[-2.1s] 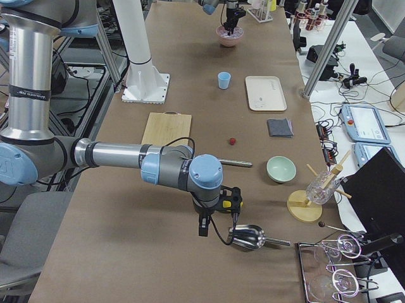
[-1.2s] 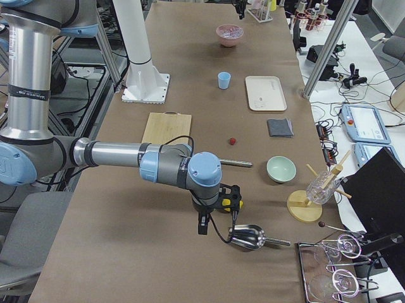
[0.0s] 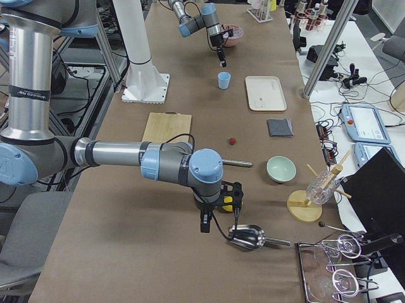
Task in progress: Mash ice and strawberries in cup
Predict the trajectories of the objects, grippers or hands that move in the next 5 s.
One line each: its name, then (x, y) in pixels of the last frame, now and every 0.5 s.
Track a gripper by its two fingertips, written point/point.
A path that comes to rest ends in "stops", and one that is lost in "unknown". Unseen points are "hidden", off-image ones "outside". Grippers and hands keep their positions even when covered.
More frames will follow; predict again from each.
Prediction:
robot's left gripper: (226, 68)/(226, 69) (226, 72)/(226, 74) (226, 73)/(226, 75) (228, 72)/(227, 75) (231, 69)/(230, 71) (239, 49)/(238, 53) (244, 27)/(243, 31) (244, 15)/(243, 20) stops
robot's right gripper: (208, 203)/(207, 228) (207, 204)/(205, 228) (206, 204)/(204, 229) (206, 204)/(204, 229) (217, 194)/(217, 218) (231, 182)/(235, 204) (243, 151)/(252, 168) (238, 133)/(244, 147) (232, 129)/(237, 143) (232, 132)/(237, 145) (231, 135)/(236, 146)

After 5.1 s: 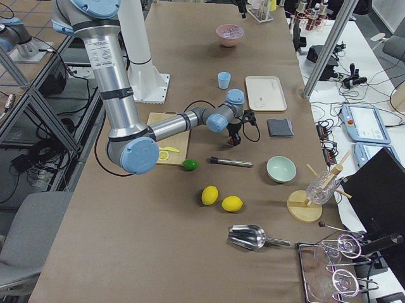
small red strawberry: (232, 141) (240, 136) (239, 118) (234, 94) (230, 73) hidden hidden hidden hidden hidden hidden
robot's right gripper: (231, 135)/(236, 146) (235, 137)/(237, 141) (250, 113)/(252, 117) (243, 77)/(244, 82) (229, 70)/(231, 74) (224, 71)/(226, 75) (225, 72)/(226, 75) (224, 69)/(227, 77) (235, 79)/(239, 91) (250, 116)/(253, 129) (247, 143)/(250, 158)

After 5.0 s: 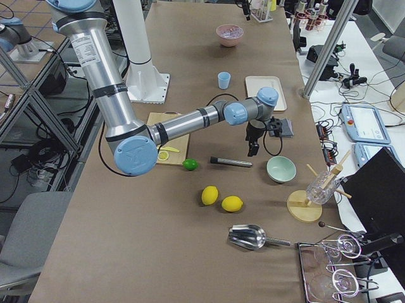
steel muddler with black tip: (231, 162) (231, 162) (231, 162) (231, 163) (231, 163) (238, 155) (254, 135) (262, 111) (254, 94) (247, 76) (241, 63)
robot's left gripper: (249, 17)/(248, 22) (249, 17)/(249, 22) (250, 17)/(249, 22) (251, 17)/(249, 23) (251, 17)/(249, 23) (251, 17)/(249, 22) (251, 16)/(249, 21) (251, 16)/(250, 21) (244, 13)/(244, 19) (235, 4)/(237, 10) (229, 2)/(232, 7)
robot's right gripper: (248, 141)/(250, 156) (246, 155)/(247, 170) (243, 156)/(244, 171) (241, 156)/(242, 171) (240, 160)/(241, 171) (244, 159)/(244, 164) (264, 136)/(265, 141) (276, 103)/(278, 108) (273, 80)/(275, 84) (257, 66)/(260, 69) (245, 52)/(248, 55)

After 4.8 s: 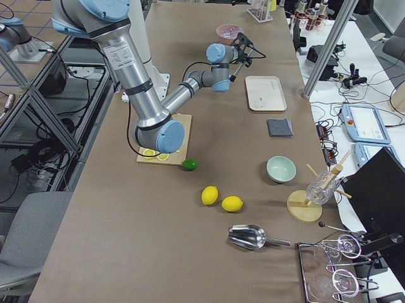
steel muddler with black tip: (242, 65) (240, 59) (238, 54) (235, 55) (233, 56) (231, 59) (229, 63) (229, 64) (230, 62) stops
robot's right gripper: (248, 57)/(252, 60) (243, 44)/(246, 48) (242, 46)/(246, 49) (239, 47)/(243, 50) (238, 47)/(241, 50) (234, 50)/(237, 53) (233, 55)/(236, 57) (231, 59)/(234, 62) (231, 57)/(234, 60) (236, 51)/(239, 54) (239, 50)/(242, 53)

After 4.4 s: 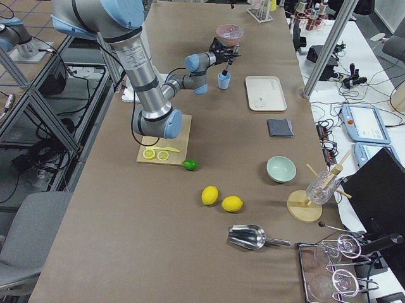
steel muddler with black tip: (231, 60) (231, 62) (232, 63) (232, 65) (233, 64) (238, 56) (250, 60) (266, 77) (255, 103) (245, 129) (237, 148)
robot's left gripper: (227, 5)/(232, 10) (228, 6)/(232, 11) (228, 6)/(233, 11) (228, 6)/(233, 12) (229, 6)/(233, 11) (229, 6)/(233, 11) (230, 6)/(234, 11) (234, 5)/(237, 9) (238, 4)/(238, 9) (241, 5)/(239, 11) (244, 6)/(241, 12)
robot's right gripper: (235, 52)/(238, 55) (239, 49)/(242, 52) (239, 54)/(242, 57) (236, 58)/(239, 61) (235, 60)/(238, 63) (240, 51)/(242, 54) (252, 42)/(255, 45) (277, 73)/(279, 77) (277, 127)/(278, 132) (260, 143)/(260, 148) (245, 148)/(246, 152)

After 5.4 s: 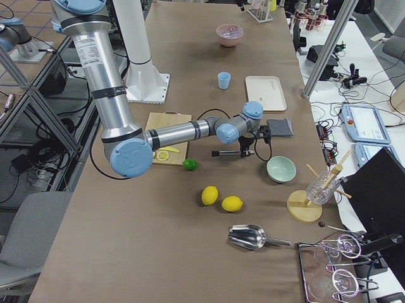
robot's left gripper: (245, 7)/(243, 13) (246, 7)/(243, 13) (246, 7)/(244, 13) (246, 8)/(242, 15) (246, 8)/(242, 15) (245, 10)/(241, 16) (242, 3)/(239, 8) outside outside stops
robot's right gripper: (242, 153)/(243, 157) (241, 158)/(241, 162) (240, 156)/(241, 165) (245, 157)/(246, 173) (236, 189)/(240, 209) (229, 200)/(232, 224) (218, 194)/(219, 218) (216, 193)/(216, 218) (216, 193)/(216, 217) (217, 192)/(217, 216) (222, 200)/(223, 224)

